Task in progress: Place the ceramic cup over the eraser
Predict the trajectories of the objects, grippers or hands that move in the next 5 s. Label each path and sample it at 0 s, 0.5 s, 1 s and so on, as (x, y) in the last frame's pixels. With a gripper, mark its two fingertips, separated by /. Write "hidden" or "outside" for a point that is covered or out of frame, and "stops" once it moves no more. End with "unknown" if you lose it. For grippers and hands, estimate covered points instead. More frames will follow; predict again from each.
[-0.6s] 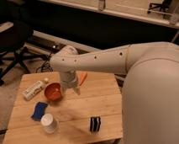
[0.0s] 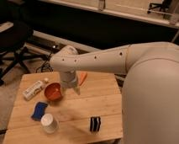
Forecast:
white cup: (50, 123) (50, 123) (50, 123) (50, 123) (50, 123) (50, 123) (50, 123) (50, 123) (55, 118) (65, 108) (80, 107)
robot's right gripper: (62, 94)/(80, 92) (62, 94)/(80, 92) (62, 94)/(80, 92) (62, 95)/(79, 92) (45, 105)/(64, 99) (36, 121)/(55, 111) (37, 122)/(55, 112) (38, 123)/(55, 114) (50, 115)/(54, 113) (64, 103)/(65, 102) (80, 99)/(82, 99)

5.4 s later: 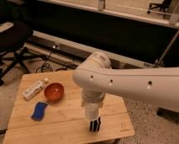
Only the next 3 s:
white cup: (92, 111) (96, 114) (94, 117) (93, 121) (95, 123) (96, 125) (96, 125)
robot's right gripper: (93, 104)/(94, 104) (98, 106)/(100, 106) (96, 109)/(97, 109) (95, 113)/(96, 113) (95, 115)/(98, 116) (89, 117)/(105, 117) (85, 116)/(108, 117)

